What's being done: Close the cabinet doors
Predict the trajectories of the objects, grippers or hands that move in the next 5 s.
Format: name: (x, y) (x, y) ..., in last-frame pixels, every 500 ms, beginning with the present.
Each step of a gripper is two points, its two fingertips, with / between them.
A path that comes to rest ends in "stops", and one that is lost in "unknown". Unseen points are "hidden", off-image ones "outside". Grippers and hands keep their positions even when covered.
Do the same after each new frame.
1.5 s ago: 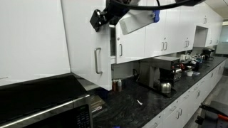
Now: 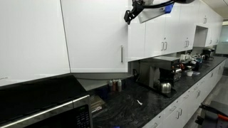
white cabinet door with metal handle: (97, 35) (96, 35) (96, 34) (96, 34) (96, 34) (95, 34) (94, 33) (93, 33) (93, 33) stops
gripper: (141, 18)/(129, 23) (143, 23)/(131, 28) (142, 24)/(130, 28) (139, 27)/(127, 29) (134, 27)/(122, 30) (131, 28)/(120, 32) (129, 30)/(118, 34) (126, 31)/(116, 36) (124, 33)/(114, 37) (123, 34)/(113, 39) (123, 36)/(113, 40)

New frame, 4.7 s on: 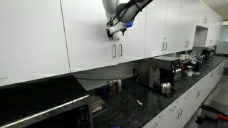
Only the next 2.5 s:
gripper: (123, 35)/(113, 39) (123, 36)/(113, 40) (126, 38)/(116, 42) (138, 37)/(129, 38) (141, 37)/(132, 38) (141, 37)/(132, 37)

